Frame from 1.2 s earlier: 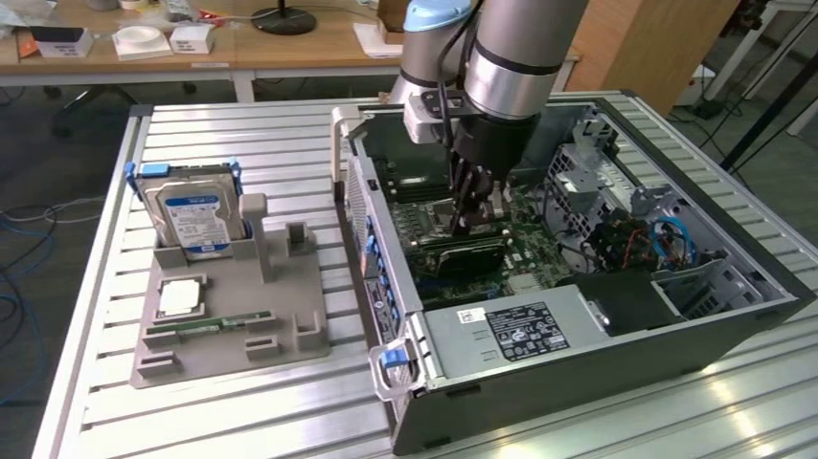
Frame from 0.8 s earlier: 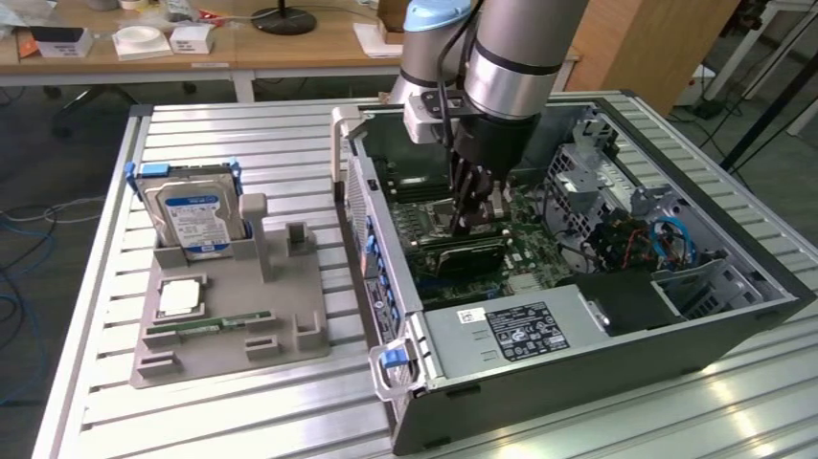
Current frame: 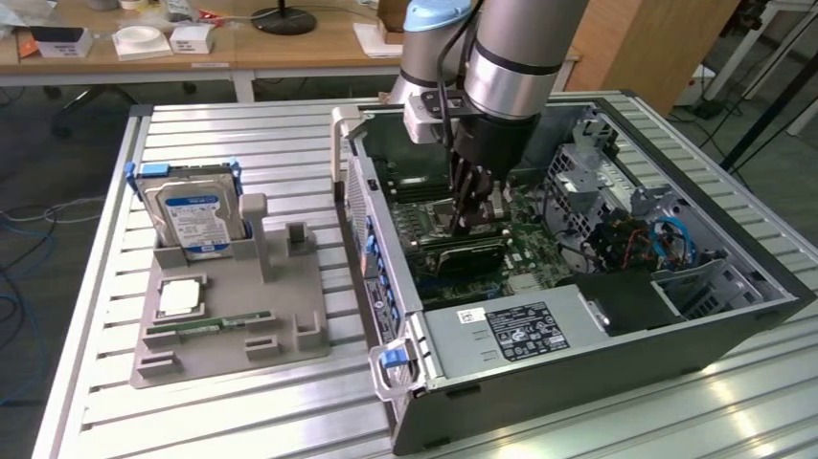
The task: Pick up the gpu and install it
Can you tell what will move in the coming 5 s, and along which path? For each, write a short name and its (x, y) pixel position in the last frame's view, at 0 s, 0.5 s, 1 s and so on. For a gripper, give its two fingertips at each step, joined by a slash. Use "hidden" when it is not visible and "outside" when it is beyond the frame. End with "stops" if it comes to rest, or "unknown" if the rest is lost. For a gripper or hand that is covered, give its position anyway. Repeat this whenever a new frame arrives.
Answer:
gripper: (457, 230)/(457, 230) (453, 228)/(453, 228) (436, 228)/(436, 229) (421, 229)/(421, 229) (403, 231)/(403, 232) (395, 233)/(395, 233) (399, 237)/(399, 237) stops

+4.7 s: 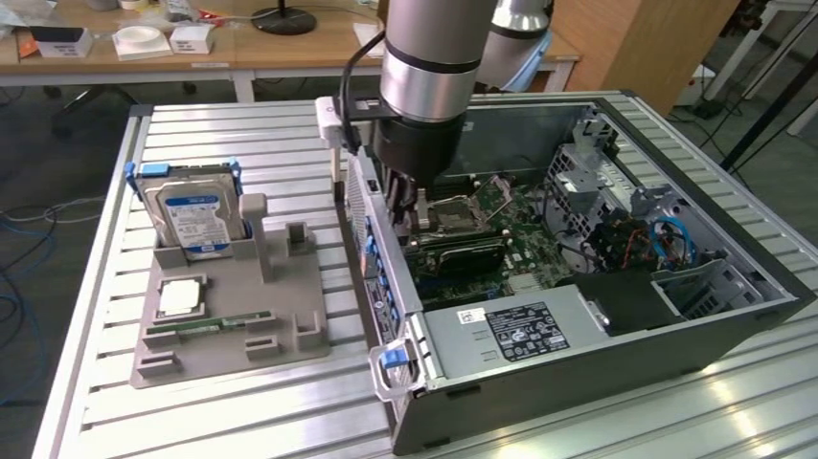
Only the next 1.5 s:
gripper: (394, 242)/(394, 242) (400, 242)/(400, 242) (412, 239)/(412, 240) (428, 235)/(428, 236)

